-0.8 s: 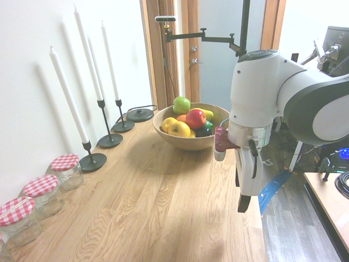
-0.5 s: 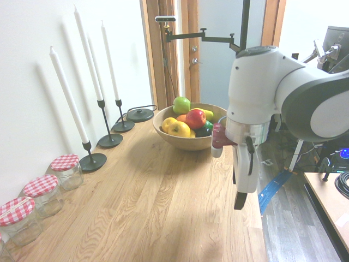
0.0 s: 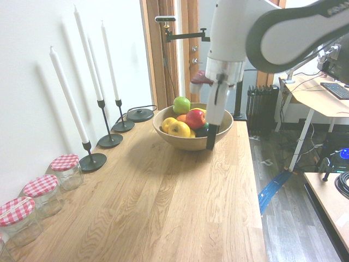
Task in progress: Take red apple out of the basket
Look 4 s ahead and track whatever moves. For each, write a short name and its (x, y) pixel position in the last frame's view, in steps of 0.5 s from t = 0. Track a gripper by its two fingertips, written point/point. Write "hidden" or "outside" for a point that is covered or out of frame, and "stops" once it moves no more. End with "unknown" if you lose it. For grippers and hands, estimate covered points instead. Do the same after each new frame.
red apple: (196, 119) (196, 119) (196, 119) (196, 119) (193, 117) (189, 115) (170, 97) (167, 139) (174, 173)
robot gripper: (209, 148)/(216, 133) (198, 119)/(207, 110) (195, 121)/(204, 112) (192, 123)/(201, 113) (188, 122)/(197, 112) (183, 119)/(192, 109) (161, 102)/(171, 91) (158, 148)/(168, 131) (166, 183)/(175, 163)

